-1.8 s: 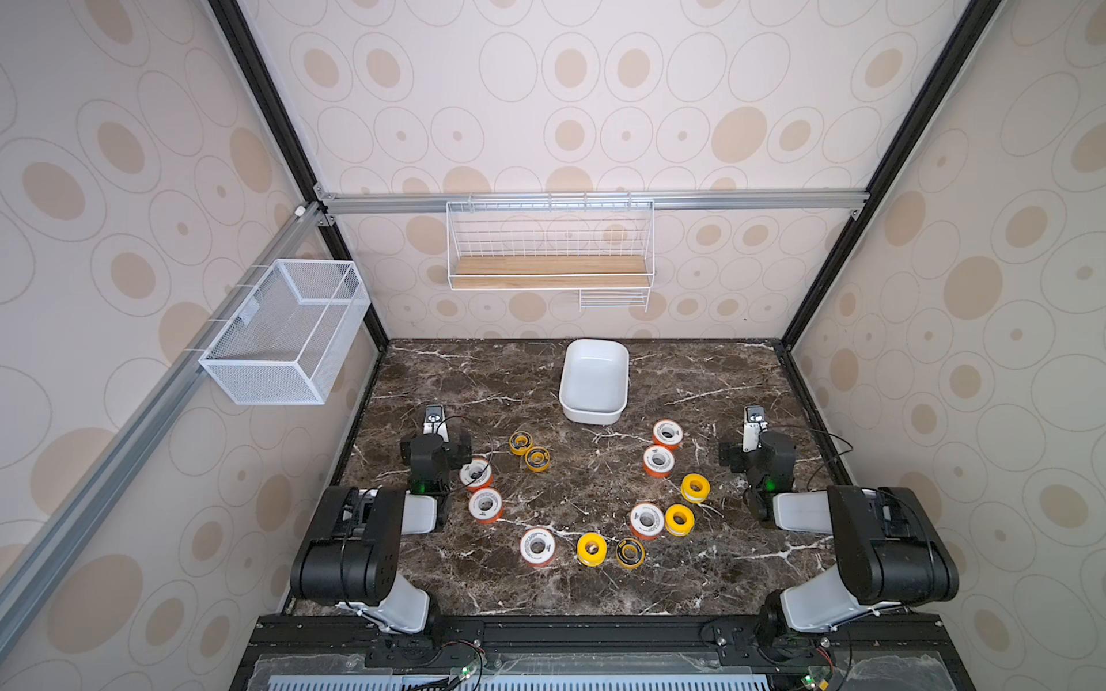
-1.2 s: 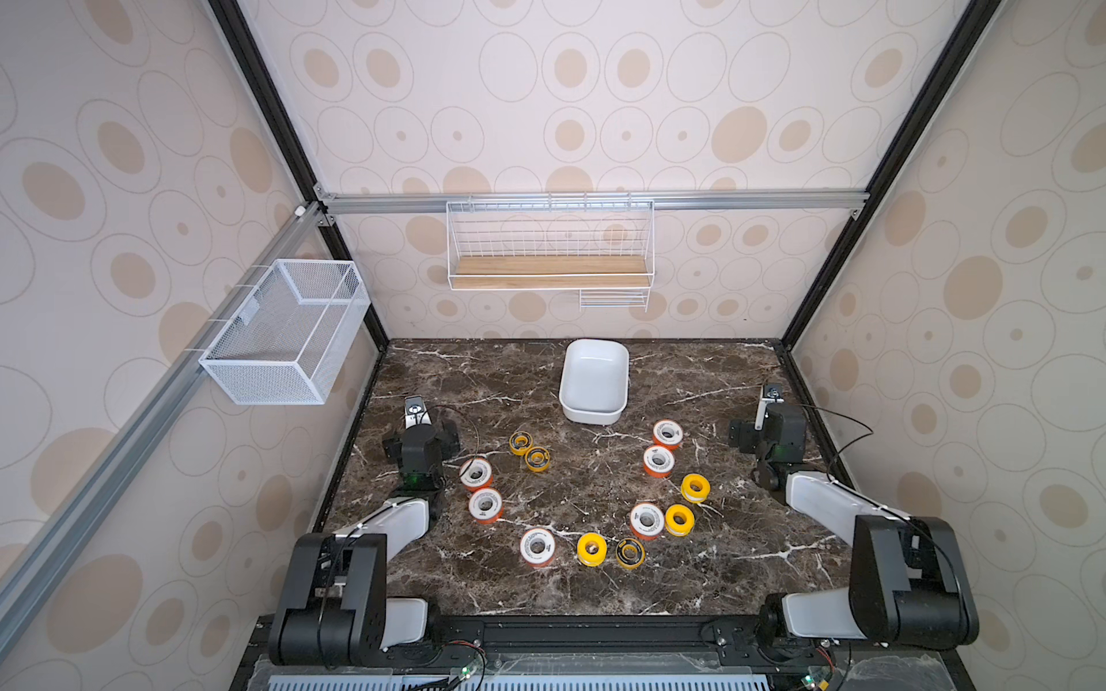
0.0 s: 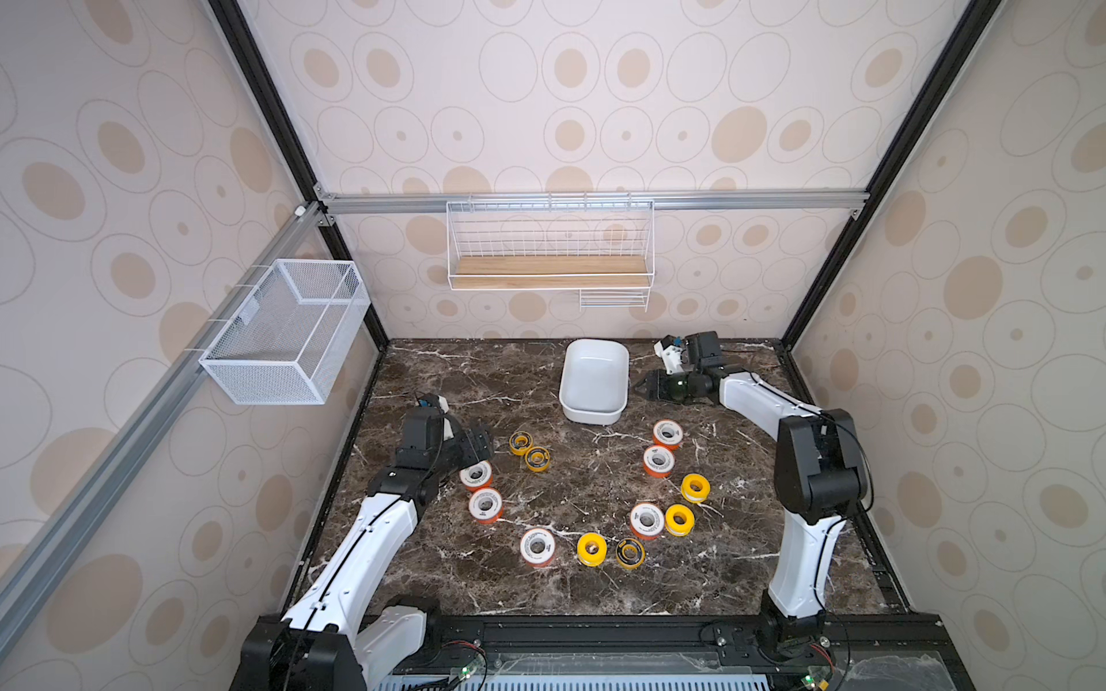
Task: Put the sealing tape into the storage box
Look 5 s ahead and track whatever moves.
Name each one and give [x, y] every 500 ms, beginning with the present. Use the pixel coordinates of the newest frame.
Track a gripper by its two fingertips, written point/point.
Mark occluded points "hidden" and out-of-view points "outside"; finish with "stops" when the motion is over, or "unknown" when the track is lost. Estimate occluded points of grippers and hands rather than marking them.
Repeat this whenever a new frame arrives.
white storage box: [594, 382] [594, 382] [596, 385] [596, 410] [596, 440] [596, 453] stops
robot's left gripper: [456, 449]/[492, 434] [458, 454]/[494, 440] [461, 456]/[497, 442] [461, 456]/[498, 442] [461, 456]/[498, 442] [461, 455]/[498, 441] [453, 459]/[490, 445] [452, 475]/[473, 466] [456, 483]/[472, 477] [457, 476]/[475, 469] [462, 474]/[478, 468]
robot's right gripper: [632, 390]/[646, 393] [623, 382]/[633, 386] [621, 391]/[625, 392] [625, 415]/[627, 416] [629, 448]/[632, 449] [628, 461]/[634, 461] [631, 444]/[652, 444] [659, 452]/[679, 449] stops

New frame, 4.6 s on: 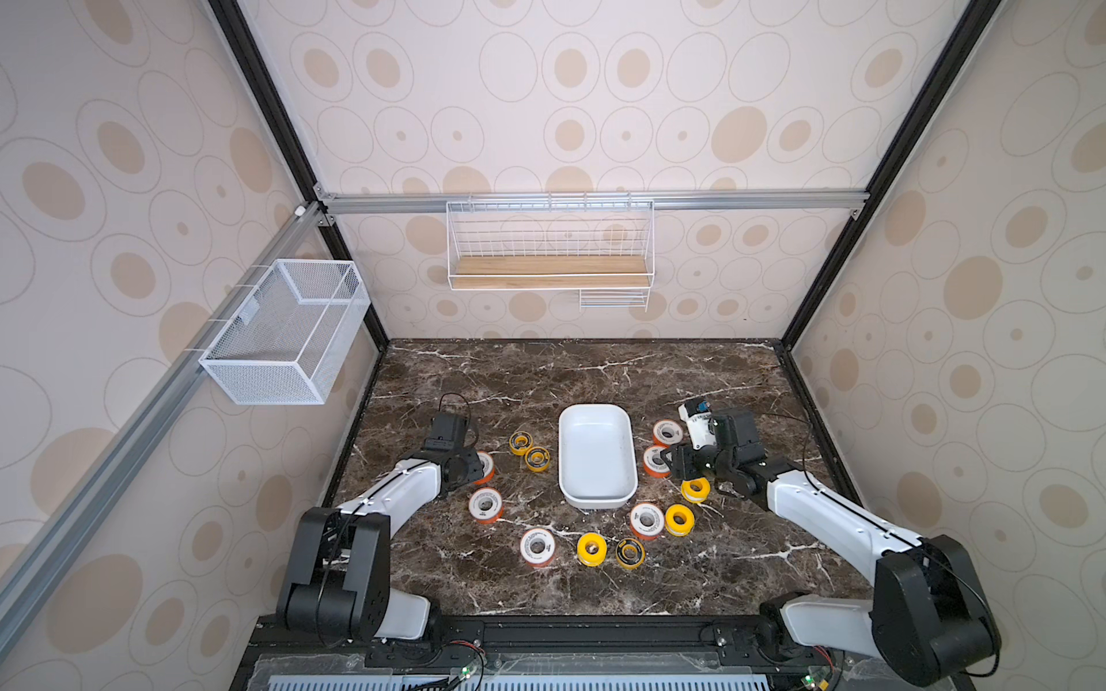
orange and white tape roll: [479, 468] [479, 470] [478, 464] [495, 444] [550, 422] [590, 422] [599, 429] [605, 433] stops
robot's left gripper: [456, 475]/[476, 467] [463, 475]/[477, 469] [462, 470]/[473, 467] [477, 445]/[487, 441] [537, 422]/[547, 421] [579, 422]/[589, 422] [590, 429]/[600, 429] [593, 427]/[605, 427] [588, 422]/[611, 422] [515, 435]/[540, 433] [473, 442]/[502, 439]
robot's right gripper: [662, 454]/[683, 450] [661, 456]/[682, 452] [647, 454]/[665, 451] [630, 446]/[644, 445] [627, 445]/[635, 445] [625, 446]/[632, 446] [626, 446]/[633, 446] [628, 448]/[637, 447] [648, 443]/[662, 441] [656, 453]/[671, 449] [648, 460]/[663, 455]

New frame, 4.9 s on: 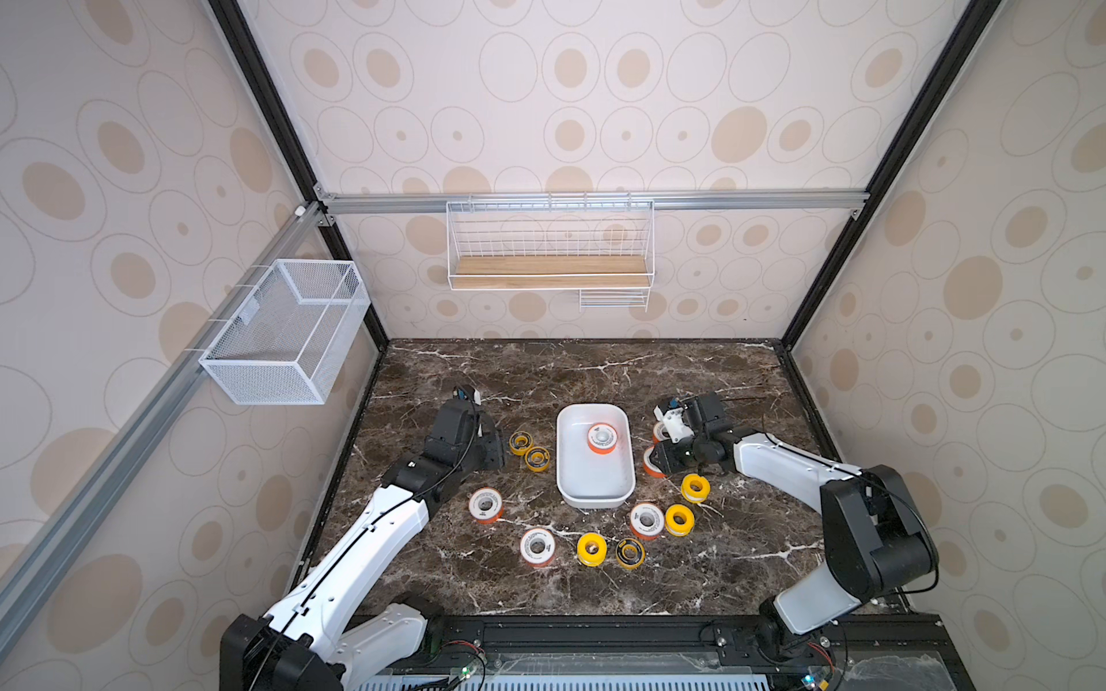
orange and white tape roll: [657, 461] [657, 461] hidden hidden [667, 454] [650, 440] [610, 442] [603, 454] [605, 459] stops
robot's left gripper: [475, 442]/[504, 439] [474, 443]/[503, 440] [475, 444]/[504, 441] [480, 447]/[509, 445] [530, 456]/[551, 455] [553, 462]/[563, 461] [558, 462]/[565, 461] [559, 460]/[565, 459] [559, 460]/[565, 459] [559, 463]/[566, 461] [546, 463]/[564, 460]
robot's right gripper: [650, 460]/[666, 455] [643, 465]/[658, 458] [643, 468]/[657, 461] [643, 466]/[653, 461] [655, 456]/[665, 453] [640, 445]/[649, 443] [596, 449]/[603, 443] [592, 466]/[600, 459] [594, 470]/[602, 464] [597, 469]/[608, 461] [594, 468]/[610, 457]

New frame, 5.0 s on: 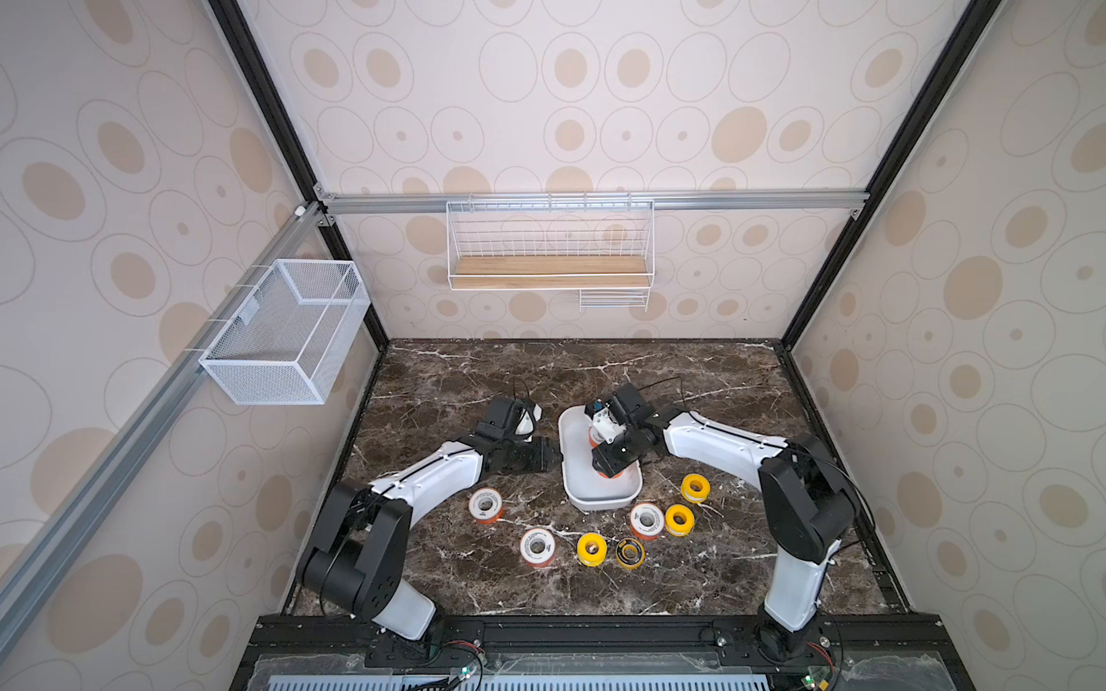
orange and white tape roll: [486, 506] [486, 506] [486, 506] [486, 506] [486, 506] [488, 502] [499, 483] [546, 463] [579, 472] [589, 483] [597, 487]
robot's left gripper: [544, 461]/[563, 459] [486, 462]/[510, 459] [452, 492]/[478, 485] [458, 504]/[481, 497] [468, 510]/[484, 505] [472, 506]/[482, 503] [484, 485]/[494, 482] [534, 461]/[544, 461] [569, 467]/[579, 469] [577, 477]/[586, 481] [585, 485]/[594, 488]
robot's right gripper: [594, 466]/[610, 456] [631, 448]/[649, 441] [649, 453]/[668, 448] [649, 452]/[669, 447] [649, 452]/[669, 447] [642, 458]/[660, 453] [629, 465]/[643, 460] [623, 467]/[635, 462] stops

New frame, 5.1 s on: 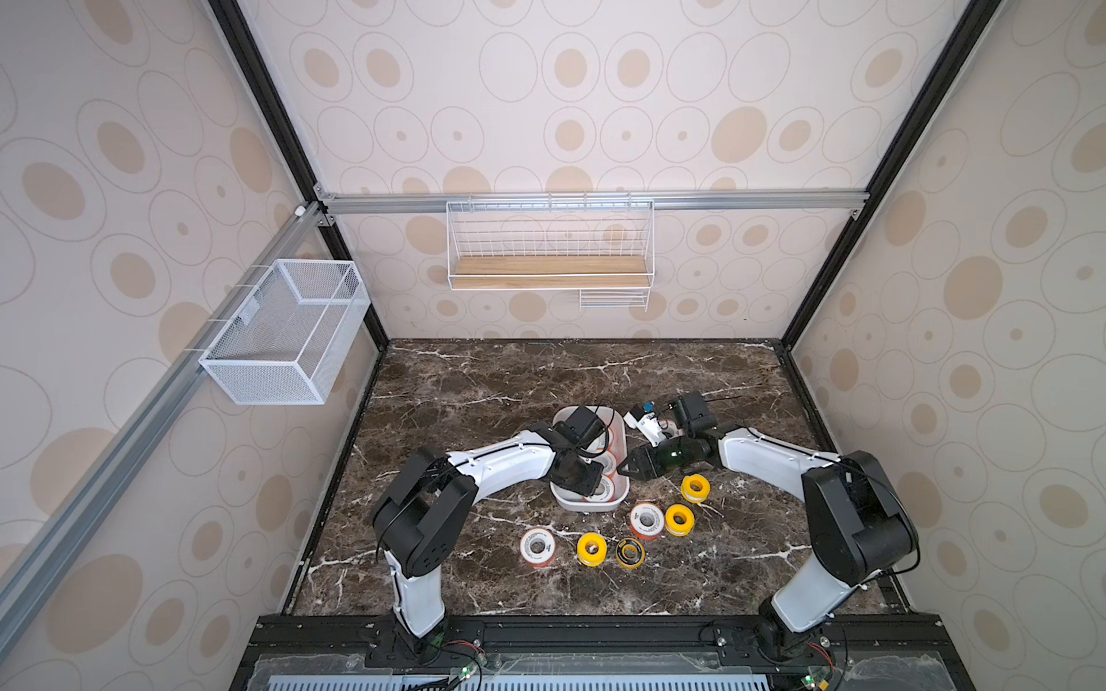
yellow tape roll: [695, 489] [695, 489] [695, 489] [695, 489] [695, 489] [695, 489] [695, 489] [694, 489] [693, 488] [686, 475] [654, 443]
robot's left gripper: [586, 486]/[595, 489] [588, 486]/[604, 492] [587, 480]/[608, 487] [550, 454]/[576, 461] [496, 455]/[525, 459] [479, 454]/[514, 457] [478, 454]/[515, 457] [479, 455]/[515, 457] [487, 458]/[522, 462] [525, 470]/[554, 473] [548, 479]/[562, 480]
robot's right gripper: [618, 471]/[628, 467] [618, 473]/[628, 469] [621, 470]/[633, 465] [641, 456]/[659, 449] [673, 466]/[701, 459] [681, 483]/[719, 475] [677, 490]/[714, 484] [678, 492]/[710, 487] [681, 491]/[708, 487] [676, 478]/[702, 474] [642, 442]/[665, 437]

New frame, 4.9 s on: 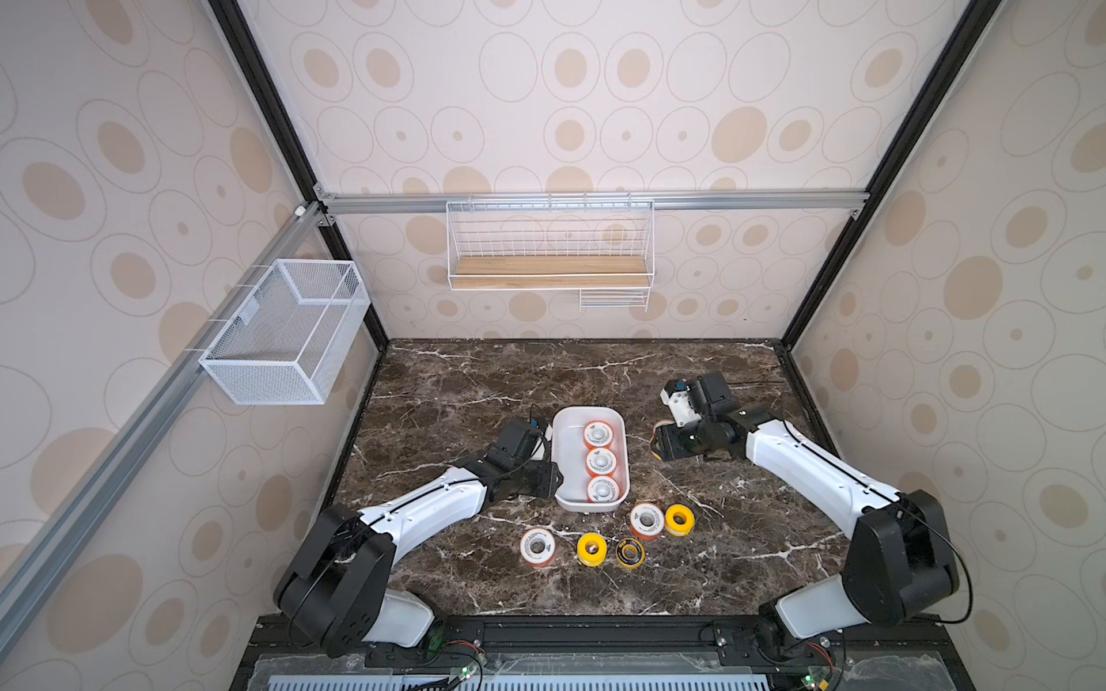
yellow tape roll: [665, 446] [608, 430] [581, 427] [570, 430] [570, 438] stops
robot's left gripper: [547, 478]/[561, 480] [551, 480]/[559, 481] [550, 481]/[557, 481] [550, 481]/[557, 482] [549, 481]/[558, 482] [538, 477]/[555, 479] [512, 461]/[531, 462] [507, 465]/[527, 465] [522, 491]/[544, 493] [548, 523]/[569, 533] [571, 534]/[599, 557]
robot's right gripper: [652, 447]/[676, 443] [597, 436]/[617, 429] [568, 432]/[587, 424] [557, 433]/[576, 424] [558, 440]/[579, 430] [559, 436]/[582, 424] [608, 429]/[633, 418] [648, 454]/[674, 446] stops

